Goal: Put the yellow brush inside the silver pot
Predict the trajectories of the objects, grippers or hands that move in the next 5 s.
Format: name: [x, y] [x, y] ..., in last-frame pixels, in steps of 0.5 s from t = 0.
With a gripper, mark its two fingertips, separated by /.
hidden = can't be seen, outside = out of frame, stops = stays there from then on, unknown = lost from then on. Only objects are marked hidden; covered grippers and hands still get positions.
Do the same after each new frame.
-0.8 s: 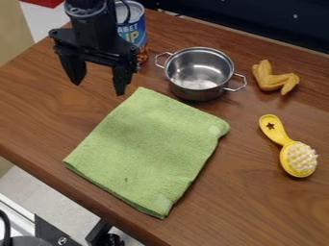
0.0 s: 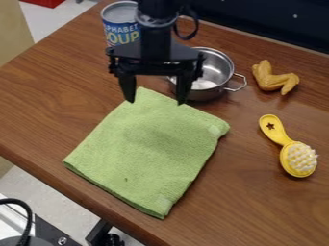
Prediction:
yellow scrub brush: [290, 148] [290, 148] [290, 148] [290, 148] [290, 148] [293, 149] [290, 143] [278, 127] [246, 90] [211, 64] [210, 63]
black robot gripper: [131, 102]/[180, 104] [185, 117]/[233, 112] [240, 131]/[285, 120] [265, 144]/[307, 130] [270, 155]/[309, 141] [279, 160]/[301, 150] [277, 152]/[293, 144] [266, 135]/[281, 128] [233, 100]/[249, 92] [200, 72]/[215, 65] [199, 70]/[214, 63]

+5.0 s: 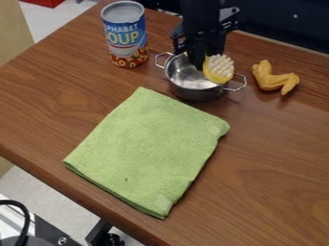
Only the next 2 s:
yellow scrub brush: [210, 63] [207, 66] [206, 69] [206, 71] [205, 73]
black robot gripper: [199, 70]/[214, 63] [195, 71]/[212, 63] [186, 64]/[210, 55] [177, 58]/[209, 46] [171, 54]/[208, 41]

